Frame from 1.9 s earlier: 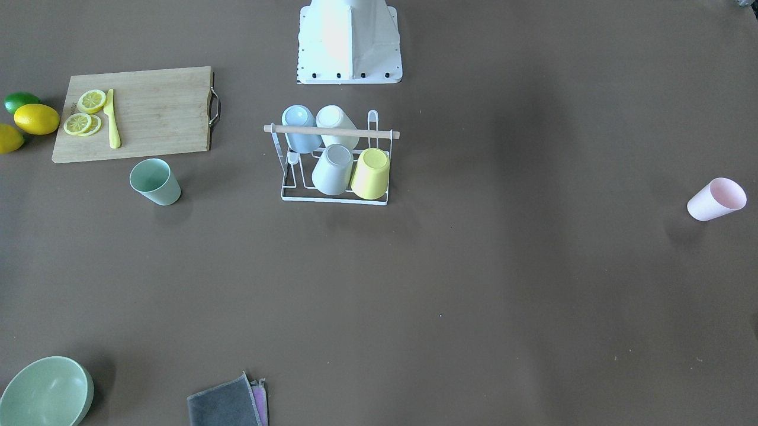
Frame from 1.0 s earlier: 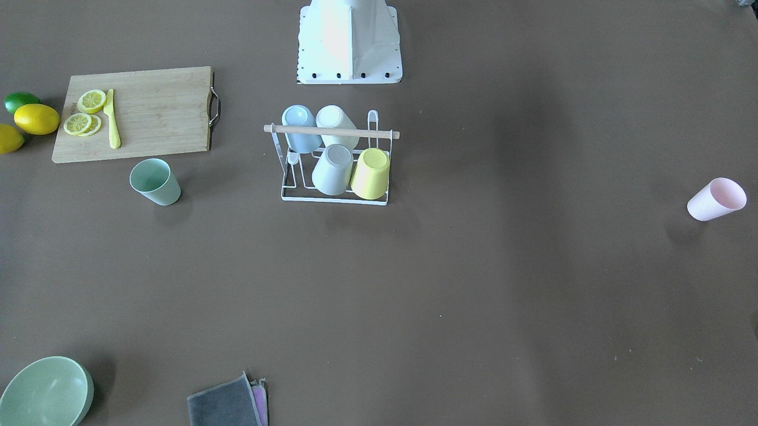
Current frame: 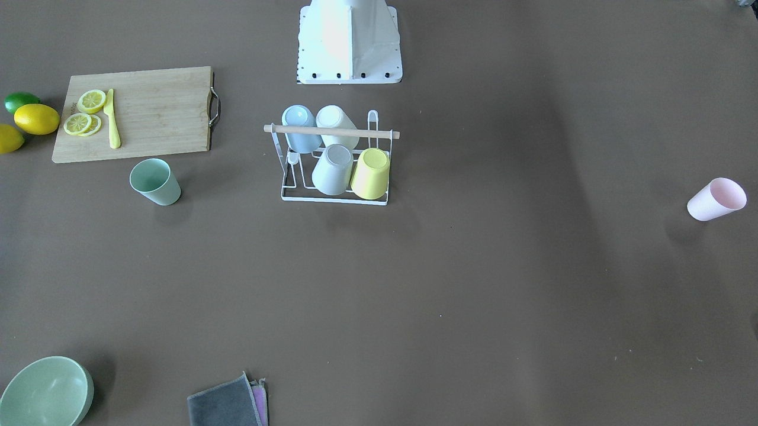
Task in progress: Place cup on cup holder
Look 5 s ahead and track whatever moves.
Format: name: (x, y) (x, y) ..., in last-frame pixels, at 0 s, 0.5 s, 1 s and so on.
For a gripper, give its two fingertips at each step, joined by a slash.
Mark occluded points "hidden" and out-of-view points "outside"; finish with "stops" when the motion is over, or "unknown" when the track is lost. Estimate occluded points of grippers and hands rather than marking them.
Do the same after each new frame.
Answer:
robot's left gripper: outside outside outside outside outside outside/(737, 189) (721, 203)/(699, 169) (707, 199)/(698, 163) (707, 208)/(700, 171) (712, 212)/(706, 176) (716, 215)/(710, 179)
robot's right gripper: outside outside outside outside outside outside (55, 179)/outside (107, 152)/(50, 162) (143, 147)/(90, 163) (166, 186)/(118, 207) (172, 202)/(128, 228)

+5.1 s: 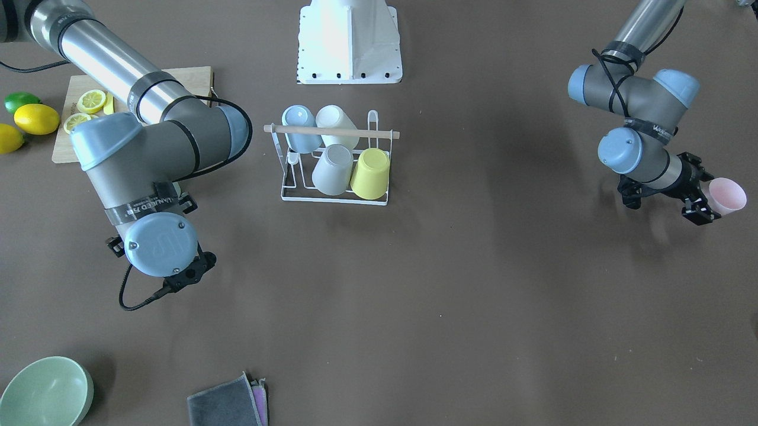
green cup: hidden hidden hidden (155, 182) (155, 182) (155, 182) (155, 182) (155, 180) (153, 179) (149, 178) (140, 174)
pink cup: (717, 199) (717, 199) (719, 198) (723, 197) (725, 197) (727, 196) (730, 195) (732, 195) (737, 200) (739, 209) (737, 210)
robot's left gripper: (716, 216)/(710, 180) (721, 219)/(714, 184) (723, 220)/(717, 186) (728, 218)/(722, 184) (731, 217)/(724, 183) (733, 216)/(726, 183) (734, 216)/(727, 183) (736, 214)/(730, 188) (746, 219)/(739, 194) (747, 232)/(737, 206) (742, 235)/(729, 210)
robot's right gripper: (173, 206)/(130, 232) (174, 206)/(133, 234) (179, 194)/(139, 220) (181, 190)/(142, 217) (182, 187)/(145, 214) (183, 183)/(148, 210) (182, 178)/(147, 206) (185, 171)/(152, 198) (174, 163)/(141, 191) (167, 160)/(134, 188) (152, 159)/(128, 181)

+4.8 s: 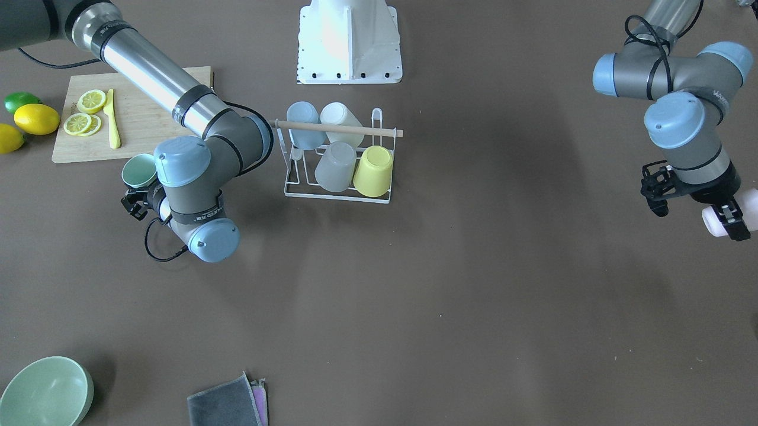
green cup: (144, 176) (132, 171) (112, 154) (120, 152) (158, 169) (196, 186) (221, 196) (233, 200) (251, 192) (277, 163) (285, 157)
pink cup: (737, 215) (738, 202) (731, 196) (710, 197) (680, 199) (651, 202) (586, 171) (484, 106) (408, 62) (397, 67) (389, 74)
robot's left gripper: (744, 236)/(732, 211) (747, 226)/(731, 203) (748, 216)/(727, 195) (708, 224)/(681, 205) (678, 242)/(652, 224) (654, 235)/(623, 218) (619, 211)/(582, 192) (467, 140)/(448, 115) (395, 68)/(389, 43) (384, 83)/(377, 58) (374, 92)/(369, 73)
robot's right gripper: (160, 159)/(130, 185) (146, 158)/(122, 179) (130, 140)/(104, 163) (128, 138)/(101, 164) (172, 176)/(146, 204) (220, 184)/(194, 212) (237, 195)/(211, 226) (239, 213)/(215, 247) (272, 185)/(256, 219) (302, 153)/(290, 187) (313, 144)/(302, 176)

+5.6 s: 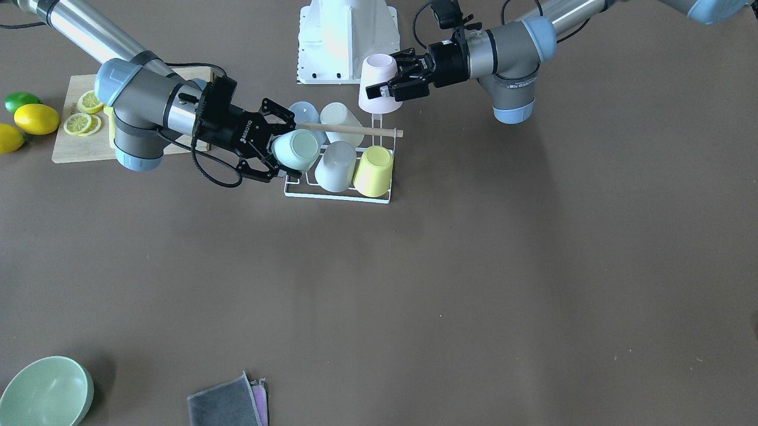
green cup: (295, 149) (296, 151) (297, 153) (297, 156) (296, 165) stops
pink cup: (380, 84) (380, 87) (379, 89) (379, 93) (378, 98) (377, 104) (375, 109) (375, 112) (376, 116) (376, 121) (377, 125)
robot's left gripper: (367, 93)/(364, 77) (366, 95)/(364, 80) (366, 99)/(364, 84) (365, 102)/(364, 87) (366, 107)/(364, 92) (364, 115)/(362, 99) (363, 119)/(361, 104) (363, 120)/(361, 105) (366, 120)/(363, 100) (367, 118)/(363, 97) (364, 110)/(359, 83)
robot's right gripper: (315, 144)/(304, 175) (311, 142)/(300, 174) (308, 142)/(297, 173) (305, 134)/(290, 177) (290, 138)/(274, 181) (221, 154)/(205, 200) (123, 177)/(101, 222) (26, 196)/outside outside outside outside

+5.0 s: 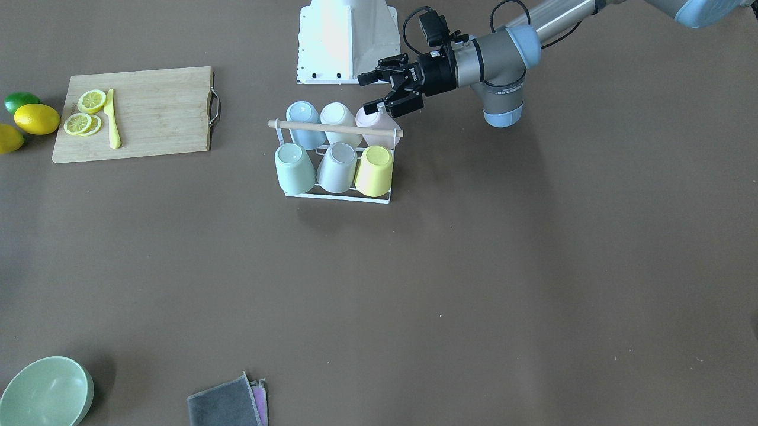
robot's left gripper: (364, 109)/(359, 83) (373, 136)/(362, 105) (406, 180)/(385, 147) (463, 211)/(434, 182) (550, 208)/(511, 187) (608, 189)/(561, 178) (695, 160)/(644, 158) outside/(719, 156) outside outside outside

